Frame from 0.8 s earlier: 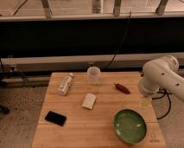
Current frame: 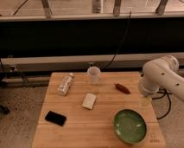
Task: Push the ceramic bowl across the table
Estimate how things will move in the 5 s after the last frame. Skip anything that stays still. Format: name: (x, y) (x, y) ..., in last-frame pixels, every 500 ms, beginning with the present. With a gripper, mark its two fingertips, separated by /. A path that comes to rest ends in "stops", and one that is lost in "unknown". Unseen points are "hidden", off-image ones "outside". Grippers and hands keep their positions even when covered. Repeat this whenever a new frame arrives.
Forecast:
robot's right gripper: (142, 107)/(136, 86) (142, 107)/(136, 86) (142, 111)/(137, 90) (142, 113)/(136, 91) (142, 114)/(136, 93) (142, 116)/(136, 96) (141, 113)/(138, 103) (140, 113)/(140, 111) (140, 115)/(140, 114) (140, 116)/(140, 115) (140, 117)/(139, 116)

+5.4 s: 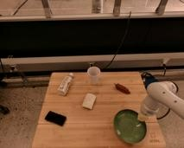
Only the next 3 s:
green ceramic bowl: (130, 126) (130, 126) (131, 126) (130, 126) (129, 123) (127, 120) (124, 117)
robot's right gripper: (139, 117)/(139, 116) (137, 117)/(137, 116) (135, 116)/(134, 115) (130, 115)/(130, 114) (122, 113)/(122, 112) (116, 110)/(116, 109) (115, 109)/(115, 108)

